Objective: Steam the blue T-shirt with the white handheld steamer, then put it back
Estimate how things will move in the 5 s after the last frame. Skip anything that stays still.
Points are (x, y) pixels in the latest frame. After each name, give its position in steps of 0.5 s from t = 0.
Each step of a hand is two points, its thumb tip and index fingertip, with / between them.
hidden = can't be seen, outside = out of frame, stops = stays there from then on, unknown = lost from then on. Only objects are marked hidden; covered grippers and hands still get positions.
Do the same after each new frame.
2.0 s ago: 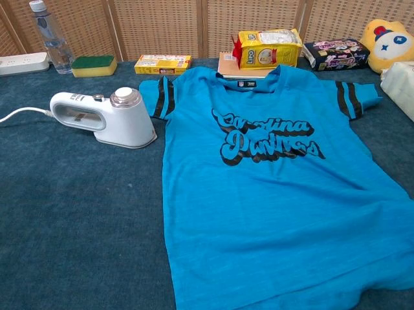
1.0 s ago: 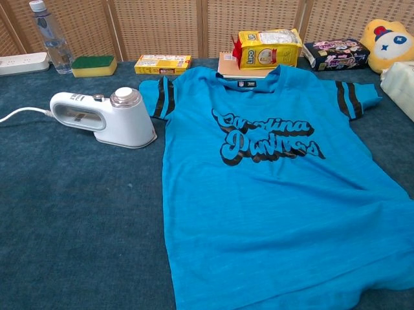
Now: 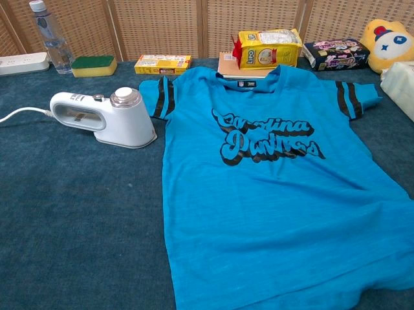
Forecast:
blue T-shirt: (275, 192) (275, 192) (274, 191) (272, 190) (272, 189) (274, 189) (277, 189) (281, 187) (284, 186) (287, 185) (289, 184)
left robot hand: outside outside outside outside outside outside (0, 111)/(16, 50) (34, 116)/(62, 61) (63, 115)/(89, 64) (87, 116)/(112, 75) (94, 118)/(114, 89)
right robot hand: outside (413, 220)/(395, 183) (411, 208)/(357, 175) (390, 216)/(361, 192) (388, 215)/(369, 193) (404, 212)/(386, 191) (413, 210)/(398, 188) (413, 206)/(404, 184) (413, 202)/(411, 180) (413, 196)/(413, 174) outside

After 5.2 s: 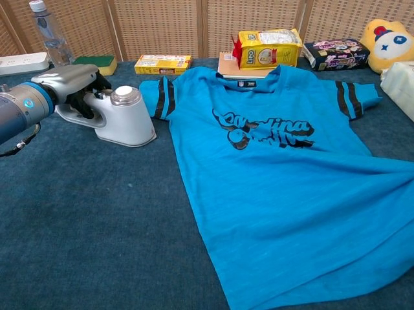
white handheld steamer: (112, 117) (113, 115) (124, 108) (164, 111) (224, 137) (246, 162) (246, 184) (230, 182) (202, 146) (164, 112) (167, 111)
left robot hand: (94, 118)/(111, 94) (95, 117)/(109, 92) (104, 111)/(117, 84) (141, 112)/(155, 83) (200, 132)/(213, 106) (222, 156)/(237, 131) (220, 175)/(238, 152) (205, 171)/(223, 148) (182, 139)/(195, 116) (146, 105)/(155, 82) (148, 105)/(156, 82)
right robot hand: outside outside outside outside (413, 214)/(413, 191) (413, 227)/(406, 204) (413, 231)/(403, 208) (413, 230)/(404, 207) (413, 229)/(405, 206) (413, 229)/(407, 206) (413, 229)/(412, 206)

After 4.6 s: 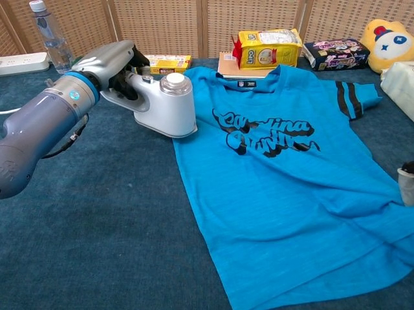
white handheld steamer: (157, 105) (171, 113) (206, 128) (245, 149) (273, 179) (256, 173) (254, 183) (256, 195) (222, 167) (240, 177) (227, 175)
left robot hand: (138, 99)/(146, 76) (152, 108)/(160, 84) (187, 122)/(195, 98) (223, 143)/(235, 119) (247, 167)/(263, 143) (231, 161)/(247, 137) (229, 168)/(246, 144) (229, 177)/(248, 154) (199, 154)/(214, 132) (216, 164)/(232, 142) (204, 161)/(220, 138)

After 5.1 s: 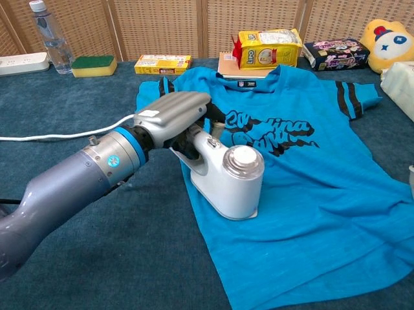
white handheld steamer: (223, 174) (152, 132) (99, 117) (101, 120) (103, 121) stops
left robot hand: (199, 159)/(215, 136) (129, 124)/(143, 100) (78, 112)/(89, 88) (82, 115)/(92, 91) (84, 119)/(98, 88) (85, 121)/(100, 76) (84, 120)/(98, 59) (83, 119)/(93, 54) (77, 118)/(87, 48) (38, 123)/(54, 44) outside
right robot hand: (413, 227)/(413, 203) (413, 230)/(405, 208) (413, 232)/(402, 209) (413, 230)/(402, 207) (413, 230)/(401, 206) (413, 230)/(400, 207) (413, 231)/(399, 208) (413, 234)/(402, 213) (413, 232)/(380, 189) (413, 223)/(373, 159) outside

